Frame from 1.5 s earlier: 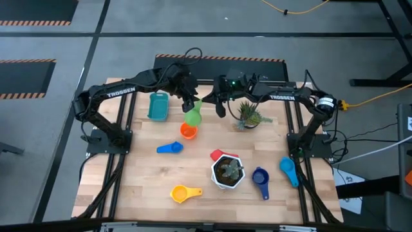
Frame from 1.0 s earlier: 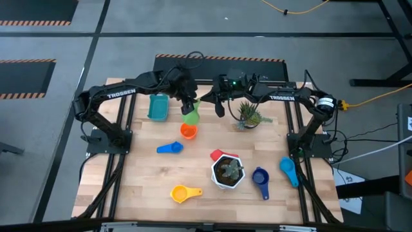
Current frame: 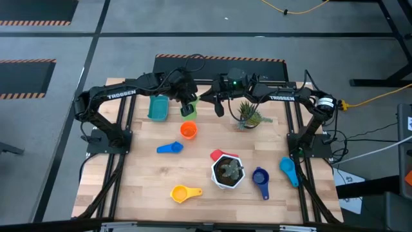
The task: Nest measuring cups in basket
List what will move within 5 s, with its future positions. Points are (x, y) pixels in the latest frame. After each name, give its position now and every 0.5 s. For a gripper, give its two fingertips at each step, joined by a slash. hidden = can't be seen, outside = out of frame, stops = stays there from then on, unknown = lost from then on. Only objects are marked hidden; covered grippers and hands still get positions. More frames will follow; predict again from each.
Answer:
green measuring cup: (190, 110) hidden hidden hidden (193, 124) stops
robot's left gripper: (195, 100)/(195, 100) (195, 104)/(195, 104) (192, 112)/(192, 112) (192, 114)/(192, 114) (192, 114)/(194, 118) stops
robot's right gripper: (200, 99)/(200, 97) (214, 95)/(214, 89) (224, 93)/(224, 86) (225, 94)/(225, 88) (225, 94)/(225, 88) (227, 103)/(227, 97) (239, 133)/(238, 128) (254, 143)/(255, 137) (258, 156)/(262, 151) (262, 170)/(265, 164) (264, 167)/(268, 162)

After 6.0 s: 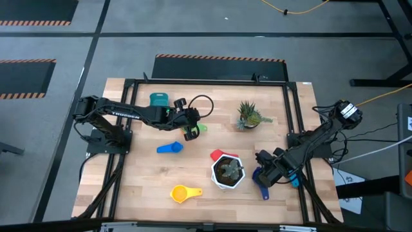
navy measuring cup: (261, 181) (260, 169) (258, 158) (240, 146) (217, 135) (195, 123) (194, 125) (192, 126) (190, 127) stops
robot's left gripper: (195, 115)/(196, 119) (186, 114)/(187, 118) (176, 124)/(177, 128) (176, 130)/(176, 133) (176, 130)/(176, 133) (176, 130)/(177, 133) (176, 130)/(177, 133) (176, 130)/(177, 133) (176, 130)/(177, 133) (176, 131)/(177, 134) (177, 134)/(177, 138)
robot's right gripper: (262, 171)/(265, 167) (263, 169)/(264, 168) (261, 152)/(261, 152) (241, 114)/(241, 114) (206, 101)/(206, 101) (194, 114)/(194, 113) (193, 115)/(193, 114) (193, 115)/(193, 114) (192, 117)/(192, 112) (192, 119)/(192, 113) (200, 111)/(201, 106)

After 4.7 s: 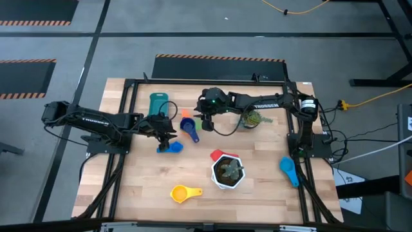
green measuring cup: (192, 125) (192, 125) (192, 125) (192, 126) (191, 127) (191, 128) (190, 129) (190, 130) (183, 136) (179, 140) (178, 140)
orange measuring cup: (187, 124) (187, 124) (187, 124) (187, 124) (187, 124) (187, 124) (187, 124) (188, 124) (186, 130) (185, 134) (184, 135)
navy measuring cup: (189, 128) (189, 128) (189, 128) (189, 128) (189, 129) (189, 129) (189, 128) (188, 129) (182, 133) (178, 136) (177, 136)
robot's left gripper: (177, 133)/(177, 136) (177, 136)/(178, 139) (183, 137)/(184, 141) (187, 135)/(188, 139) (187, 135)/(188, 138) (185, 136)/(186, 139) (177, 131)/(179, 134) (177, 124)/(179, 127) (179, 122)/(180, 125) (178, 121)/(180, 124) (171, 123)/(173, 126)
robot's right gripper: (195, 115)/(195, 110) (201, 110)/(202, 105) (202, 115)/(203, 110) (201, 124)/(201, 119) (197, 132)/(197, 127) (197, 129)/(197, 124) (199, 114)/(200, 108) (197, 120)/(198, 115) (195, 131)/(195, 126) (198, 132)/(198, 126) (190, 117)/(190, 112)

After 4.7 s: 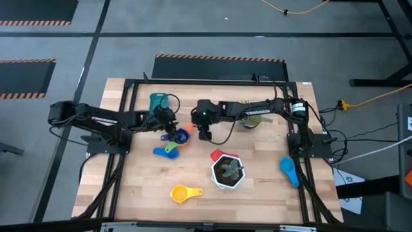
green measuring cup: (178, 140) (178, 140) (178, 142) (176, 145) (173, 148) (174, 148) (173, 150) (172, 155) (171, 160) stops
orange measuring cup: (184, 135) (184, 135) (183, 136) (182, 139) (180, 142) (180, 142) (179, 144) (179, 150) (178, 154) stops
navy measuring cup: (177, 136) (177, 136) (177, 138) (175, 141) (173, 144) (173, 145) (172, 147) (171, 152) (170, 157) stops
small bright blue measuring cup: (167, 153) (167, 153) (167, 153) (166, 153) (163, 155) (163, 155) (162, 156) (160, 158) stops
robot's left gripper: (177, 120)/(179, 123) (170, 127)/(171, 130) (169, 134)/(170, 137) (169, 135)/(170, 138) (166, 136)/(167, 139) (162, 141)/(163, 143) (163, 141)/(164, 144) (161, 147)/(162, 150) (160, 154)/(161, 156) (162, 156)/(164, 159) (169, 151)/(171, 153)
robot's right gripper: (194, 126)/(194, 120) (189, 114)/(190, 109) (190, 120)/(190, 115) (192, 127)/(192, 122) (194, 130)/(193, 124) (185, 123)/(184, 118) (185, 130)/(184, 125) (189, 139)/(188, 134) (190, 145)/(188, 140) (191, 140)/(190, 135) (193, 140)/(191, 135)

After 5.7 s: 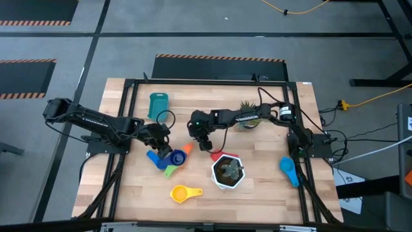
green measuring cup: (175, 162) (175, 162) (175, 162) (173, 161) (169, 159) (171, 148) (173, 138) (175, 135) (176, 135) stops
orange measuring cup: (181, 156) (180, 156) (180, 156) (178, 155) (178, 155) (177, 148) (177, 141) (178, 139) stops
navy measuring cup: (173, 159) (173, 159) (173, 159) (171, 159) (168, 155) (170, 145) (173, 135) (174, 133) (175, 133) (175, 133) (179, 134)
robot's left gripper: (171, 149)/(173, 151) (172, 149)/(175, 153) (172, 150)/(175, 154) (172, 151)/(175, 155) (173, 147)/(176, 151) (173, 139)/(178, 142) (174, 130)/(178, 131) (175, 127)/(180, 128) (174, 123)/(178, 125) (160, 126)/(165, 128) (163, 134)/(167, 137)
robot's right gripper: (194, 139)/(193, 134) (193, 139)/(192, 134) (185, 135)/(184, 130) (184, 138)/(183, 133) (188, 146)/(186, 141) (188, 149)/(186, 144) (184, 149)/(183, 143) (186, 148)/(185, 143) (191, 143)/(190, 137) (191, 142)/(190, 137) (189, 147)/(188, 141)

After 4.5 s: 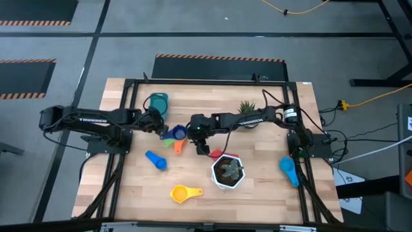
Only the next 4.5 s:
robot's left gripper: (160, 126)/(165, 128) (163, 134)/(167, 137) (175, 137)/(179, 139) (175, 138)/(178, 141) (180, 149)/(181, 153) (184, 158)/(184, 163) (180, 178)/(182, 184) (176, 187)/(180, 191) stops
robot's right gripper: (191, 142)/(190, 137) (189, 147)/(188, 141) (185, 148)/(185, 143) (196, 144)/(195, 139) (208, 137)/(207, 132) (226, 129)/(226, 123) (256, 137)/(256, 132) (264, 143)/(263, 137) stops

